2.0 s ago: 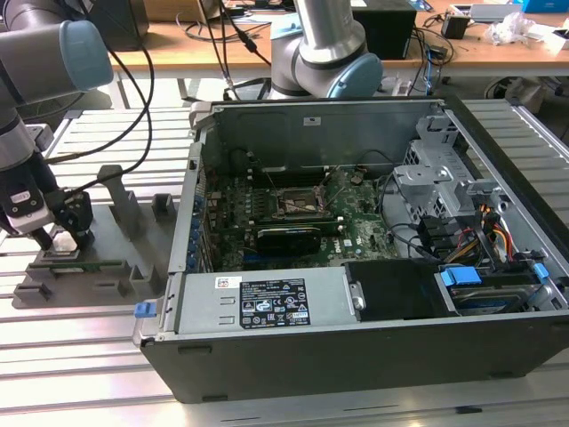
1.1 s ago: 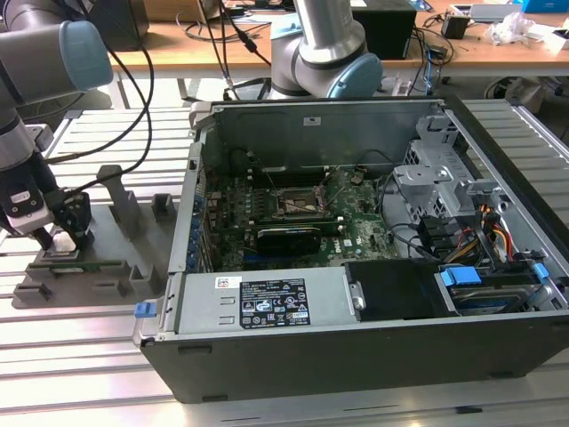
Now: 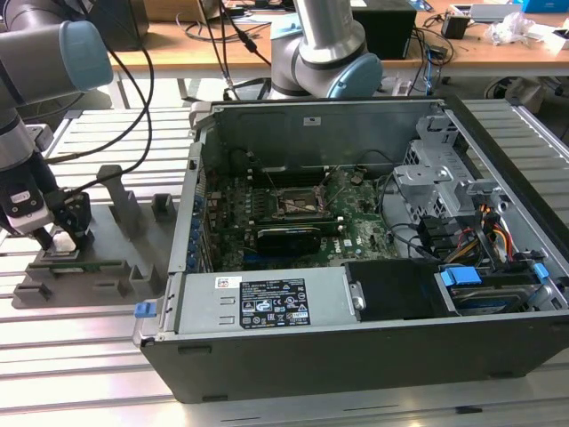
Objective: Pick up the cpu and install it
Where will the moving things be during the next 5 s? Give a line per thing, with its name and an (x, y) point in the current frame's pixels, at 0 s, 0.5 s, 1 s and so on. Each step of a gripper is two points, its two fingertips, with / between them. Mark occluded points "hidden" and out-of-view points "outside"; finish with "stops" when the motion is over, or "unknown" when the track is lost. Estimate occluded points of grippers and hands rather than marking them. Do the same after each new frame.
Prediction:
silver square CPU: (64, 243) (62, 241) (60, 238) (55, 234) (51, 229) (47, 224) (44, 219) (39, 214) (35, 208) (31, 202) (28, 195)
gripper: (80, 252)/(51, 254) (80, 251)/(51, 253) (77, 247)/(48, 249) (74, 242)/(44, 245) (70, 237)/(40, 239) (67, 233)/(36, 235) (64, 228)/(33, 230) (60, 222)/(28, 224) (56, 217)/(24, 219) (53, 211)/(20, 214) (48, 204)/(14, 207)

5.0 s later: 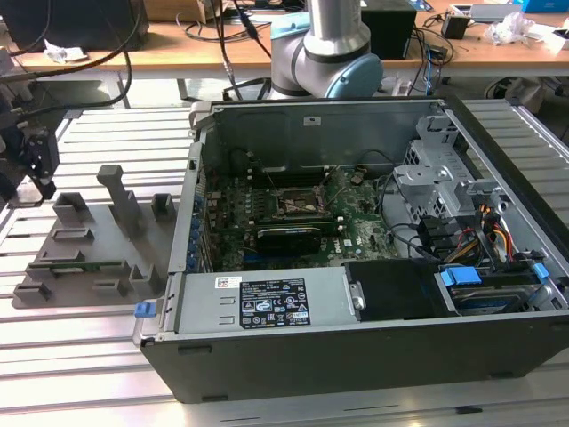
silver square CPU: (28, 195) (22, 186) (17, 181) (12, 173) (8, 167) (4, 161) hidden hidden hidden hidden hidden
gripper: (48, 204)/(14, 207) (42, 196)/(8, 199) (38, 190)/(3, 193) (35, 185)/outside (30, 178)/outside (26, 172)/outside (22, 167)/outside (16, 157)/outside (9, 147)/outside (3, 139)/outside outside

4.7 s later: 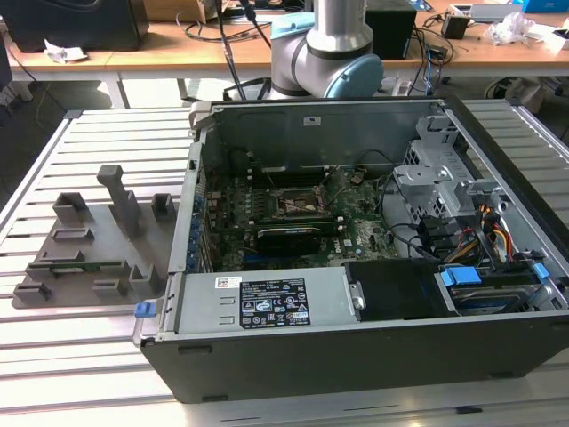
gripper: (1, 136)/outside outside outside outside outside outside outside outside outside outside outside

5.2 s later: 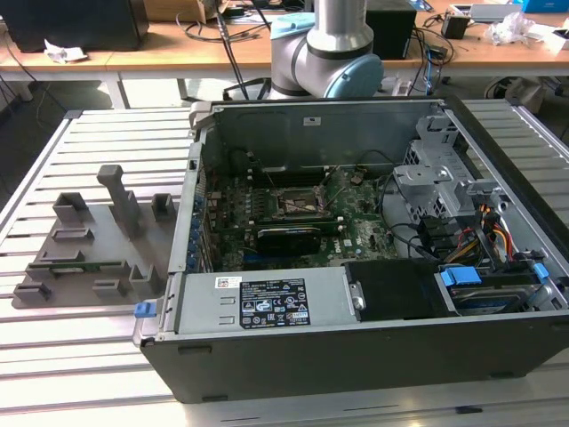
silver square CPU: hidden hidden hidden hidden hidden (25, 53) (38, 58) (55, 64) (72, 69) (89, 75) (106, 79)
gripper: outside outside outside outside (13, 59)/outside (47, 69)/(2, 70) (73, 77)/(28, 78) (87, 84)/(43, 86) (102, 91)/(59, 93) (118, 92)/(75, 94) (132, 92)/(90, 94)

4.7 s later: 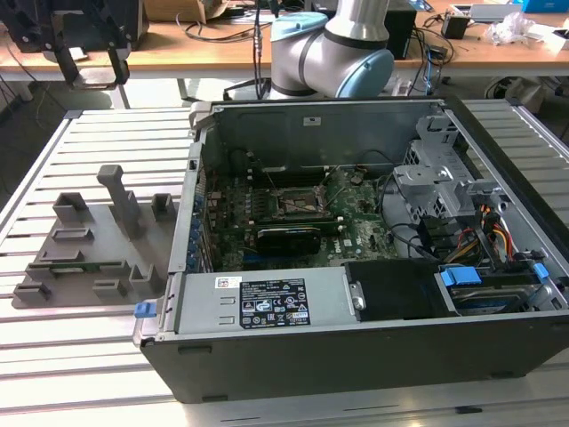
silver square CPU: (96, 77) (113, 80) (129, 82) (143, 83) (153, 84) (164, 84) (175, 85) (192, 86) (206, 87) (218, 89) (234, 95)
gripper: (124, 92)/(81, 94) (136, 93)/(94, 95) (153, 95)/(111, 97) (167, 97)/(125, 98) (176, 97)/(135, 99) (189, 98)/(148, 99) (200, 98)/(159, 99) (212, 97)/(172, 99) (227, 100)/(188, 101) (240, 102)/(201, 104) (253, 108)/(215, 110)

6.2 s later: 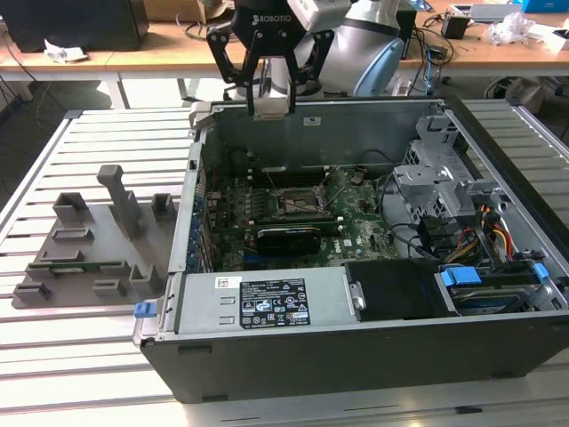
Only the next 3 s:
silver square CPU: (271, 109) (281, 113) (290, 118) (300, 123) (308, 127) (313, 131) (316, 134)
gripper: (289, 118)/(254, 120) (299, 122)/(266, 124) (308, 127)/(275, 129) (317, 131)/(285, 133) (323, 135)/(292, 137) (327, 139)/(297, 141) (330, 143)/(300, 144)

